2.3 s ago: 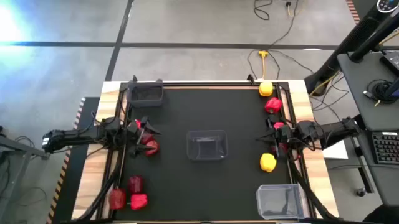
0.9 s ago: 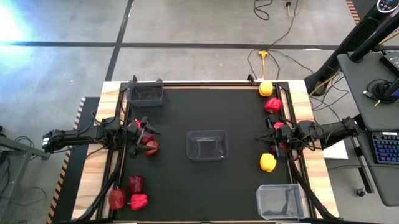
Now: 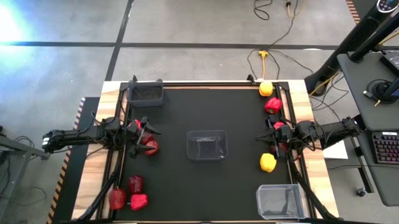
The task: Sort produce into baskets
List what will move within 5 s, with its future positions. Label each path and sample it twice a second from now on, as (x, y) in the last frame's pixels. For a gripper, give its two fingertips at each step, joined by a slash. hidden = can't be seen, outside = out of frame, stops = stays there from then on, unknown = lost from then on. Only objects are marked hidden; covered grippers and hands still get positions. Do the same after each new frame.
red bell pepper: (135, 128) (135, 128) (135, 128) (135, 128) (135, 128) (135, 130) (134, 129) (134, 129) (136, 122) (139, 110) (142, 98)
left gripper: (156, 148)/(161, 134) (156, 148)/(161, 134) (156, 146)/(161, 131) (155, 140)/(160, 125) (153, 135)/(160, 121) (149, 135)/(157, 123) (142, 134)/(142, 122) (138, 130)/(141, 121) (137, 124)/(145, 115) (139, 114)/(147, 105) (141, 104)/(149, 95)

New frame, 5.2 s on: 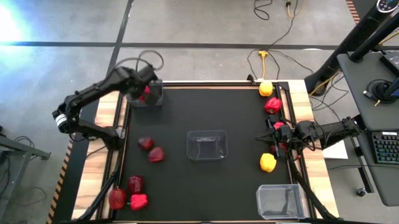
left gripper: (142, 100)/(150, 91) (138, 95)/(149, 92) (135, 91)/(148, 92) (134, 91)/(148, 92) (134, 90)/(148, 92) (132, 88)/(148, 90) (131, 86)/(148, 89) (143, 114)/(158, 109) (141, 180)/(155, 172) (130, 205)/(148, 199) (130, 204)/(147, 199)

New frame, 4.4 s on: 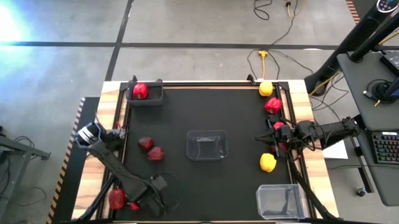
red bell pepper: (138, 201) (138, 202) (138, 204) (138, 204) hidden hidden hidden (145, 90) (148, 89) (150, 90) (152, 90)
left gripper: (130, 205)/(148, 199) (130, 204)/(147, 199) (130, 205)/(148, 200) (132, 205)/(146, 201) (136, 210)/(150, 205) (151, 166)/(159, 158) (165, 122)/(168, 111) (149, 101)/(157, 93) (144, 93)/(155, 87) (146, 94)/(157, 88) (147, 95)/(159, 89)

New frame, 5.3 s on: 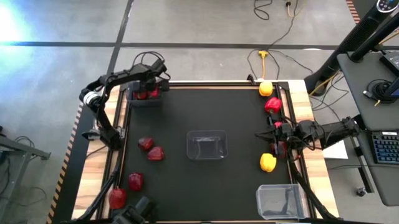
red bell pepper: (273, 105) (273, 105) (273, 105) (273, 105) hidden (272, 106) (272, 106) (271, 106) (246, 101) (220, 98) (209, 105)
left gripper: (147, 96)/(159, 90) (142, 94)/(161, 90) (167, 106)/(176, 99) (193, 119)/(192, 107) (201, 131)/(198, 117) (199, 133)/(195, 120) (198, 129)/(193, 117) (198, 124)/(192, 113) (196, 123)/(190, 111) (191, 131)/(186, 119) (183, 136)/(180, 127)
right gripper: (254, 134)/(255, 136) (257, 128)/(257, 129) (256, 123)/(255, 130) (254, 118)/(252, 130) (261, 108)/(260, 122) (268, 101)/(272, 114) (269, 101)/(275, 111) (268, 101)/(274, 111) (245, 96)/(247, 107) (219, 93)/(221, 104) (208, 100)/(209, 111)

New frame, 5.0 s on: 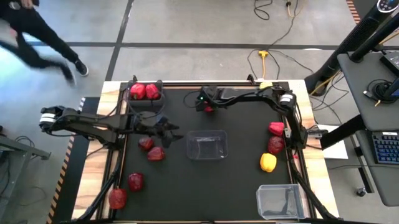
red bell pepper: (209, 105) (206, 105) (206, 105) (207, 106) (209, 106) (209, 106) hidden (153, 94) stops
left gripper: (183, 136)/(180, 127) (186, 128)/(180, 119) (191, 128)/(196, 116) (198, 122)/(203, 110) (206, 117)/(209, 105) (202, 110)/(205, 99) (182, 103)/(185, 93) (152, 101)/(158, 90) stops
right gripper: (208, 100)/(209, 111) (204, 99)/(207, 113) (208, 95)/(208, 110) (219, 97)/(221, 111) (230, 99)/(233, 113) (234, 98)/(238, 114) (228, 96)/(231, 112) (219, 84)/(213, 101) (210, 86)/(204, 107) (217, 87)/(214, 106) (231, 103)/(233, 123)

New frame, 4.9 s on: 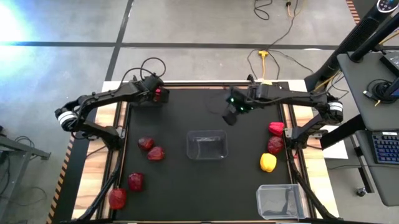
red bell pepper: (277, 128) (277, 128) (277, 128) (277, 128) (276, 127) (259, 113) (216, 96) (206, 107) (203, 106) stops
left gripper: (152, 101)/(160, 92) (155, 98)/(157, 88) (160, 95)/(154, 83) (168, 76)/(155, 68) (163, 85)/(155, 73) (160, 92)/(150, 78) (150, 108)/(142, 94) (153, 114)/(146, 100) (170, 111)/(159, 101) (174, 106)/(166, 98) (178, 118)/(175, 108)
right gripper: (224, 96)/(224, 116) (246, 109)/(248, 127) (267, 118)/(267, 134) (274, 120)/(273, 135) (273, 120)/(271, 132) (257, 108)/(254, 119) (215, 91)/(213, 103) (204, 102)/(204, 114) (202, 101)/(202, 113) (201, 100)/(202, 114) (199, 98)/(202, 113)

